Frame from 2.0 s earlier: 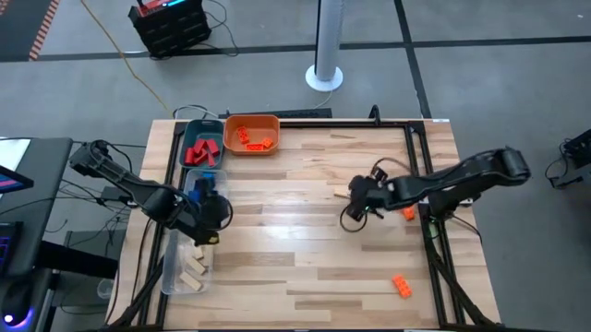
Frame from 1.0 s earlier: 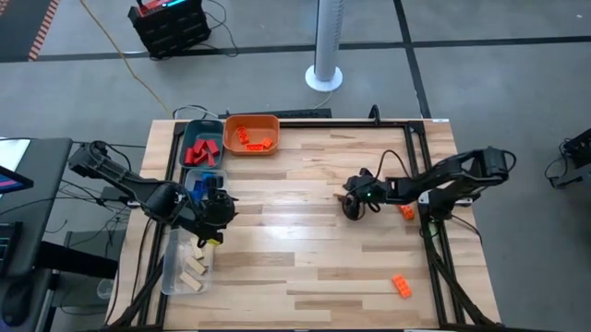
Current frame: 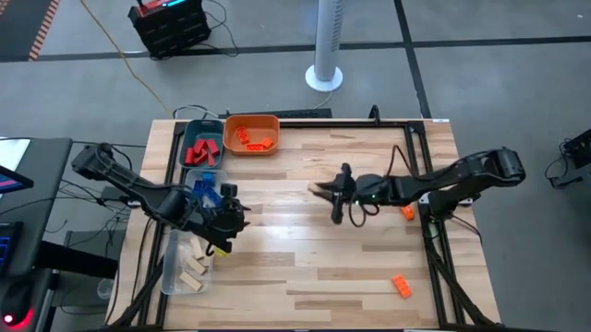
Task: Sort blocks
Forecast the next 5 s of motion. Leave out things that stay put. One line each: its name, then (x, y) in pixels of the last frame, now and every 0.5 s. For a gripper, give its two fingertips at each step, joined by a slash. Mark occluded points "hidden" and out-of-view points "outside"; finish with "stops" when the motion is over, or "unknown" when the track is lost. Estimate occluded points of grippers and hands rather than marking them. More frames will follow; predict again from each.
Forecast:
wooden block: (317, 190) (295, 226) (290, 228) (285, 230) (281, 232) hidden hidden hidden hidden (186, 246) (186, 246)
robot's left gripper: (251, 210)/(250, 221) (272, 221)/(268, 230) (279, 231)/(274, 239) (284, 230)/(278, 236) (284, 232)/(283, 233) (246, 251)/(244, 254) (190, 242)/(189, 248) (193, 239)/(192, 253) (224, 220)/(222, 235) stops
robot's right gripper: (314, 192)/(316, 188) (293, 230)/(292, 225) (287, 236)/(286, 231) (284, 235)/(283, 231) (283, 238)/(282, 233) (294, 241)/(293, 231) (309, 228)/(311, 219) (362, 220)/(368, 212) (387, 208)/(396, 198) (401, 212)/(411, 203) (399, 212)/(408, 204)

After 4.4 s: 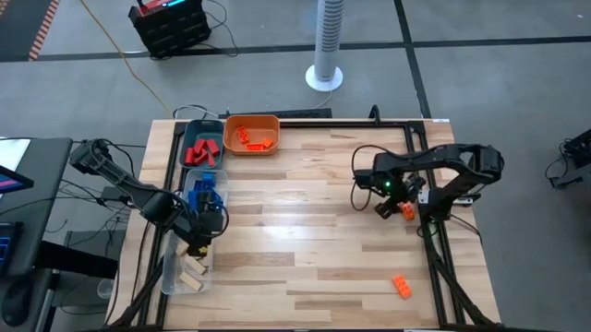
orange toy brick: (406, 210) hidden hidden hidden hidden hidden hidden hidden hidden (269, 209) (269, 205)
robot's left gripper: (222, 219)/(220, 234) (222, 219)/(220, 234) (222, 219)/(220, 234) (222, 220)/(219, 235) (221, 222)/(219, 237) (220, 223)/(218, 238) (220, 223)/(218, 238) (221, 222)/(219, 236) (239, 210)/(240, 224) (263, 197)/(265, 212) (274, 202)/(272, 219)
robot's right gripper: (403, 213)/(413, 204) (398, 210)/(408, 202) (382, 214)/(390, 205) (354, 210)/(362, 201) (350, 222)/(346, 210) (350, 218)/(345, 206) (351, 217)/(346, 207) (333, 217)/(331, 212) (270, 211)/(270, 204) stops

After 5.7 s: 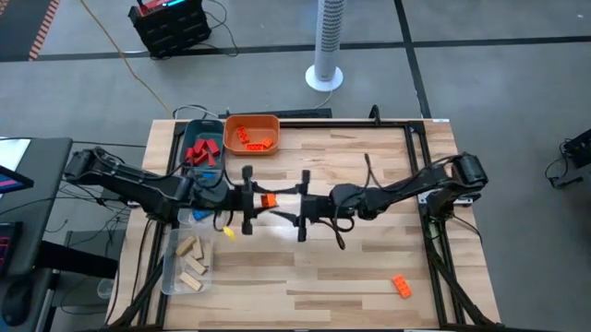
orange toy brick: (269, 200) (266, 179) (263, 158) (260, 136) stops
orange toy brick: (402, 286) (402, 286) (402, 286) (402, 286) (402, 286) hidden (403, 280) (373, 248) (332, 222) (295, 213) (270, 197)
robot's left gripper: (279, 196)/(279, 206) (257, 153)/(260, 160) (250, 132)/(254, 139) (253, 129)/(258, 139) (263, 145)/(267, 157) (268, 156)/(269, 169) (259, 162)/(261, 174) (264, 185)/(262, 198) (278, 207)/(275, 220) (286, 208)/(283, 221) (288, 204)/(286, 217)
robot's right gripper: (270, 215)/(270, 197) (298, 206)/(303, 191) (297, 220)/(301, 207) (343, 243)/(349, 232) (382, 281)/(392, 272) (398, 294)/(410, 286) (396, 286)/(407, 279) (374, 257)/(378, 253) (313, 216)/(316, 211) (283, 211)/(284, 205) (268, 214)/(270, 208)

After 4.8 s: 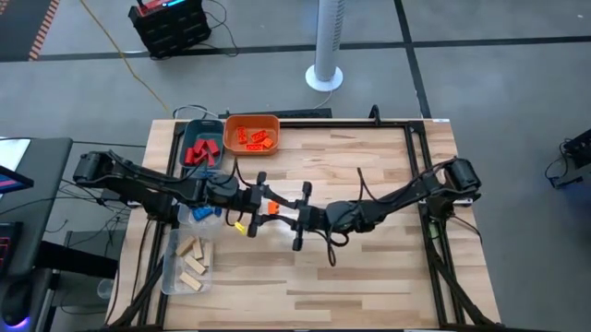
orange toy brick: (273, 207) (265, 181) (257, 154) (252, 139) stops
robot's left gripper: (288, 204)/(286, 218) (288, 201)/(287, 209) (261, 149)/(264, 155) (249, 139)/(253, 144) (252, 131)/(259, 144) (245, 168)/(248, 183) (243, 193)/(240, 211) (244, 202)/(239, 221) (239, 199)/(235, 215) (230, 199)/(227, 214) (229, 201)/(226, 215)
robot's right gripper: (272, 213)/(274, 207) (272, 211)/(275, 200) (301, 214)/(307, 202) (293, 223)/(298, 211) (302, 224)/(307, 213) (319, 202)/(325, 190) (335, 196)/(341, 186) (348, 197)/(351, 189) (357, 192)/(359, 185) (371, 187)/(373, 179) (378, 192)/(379, 184)

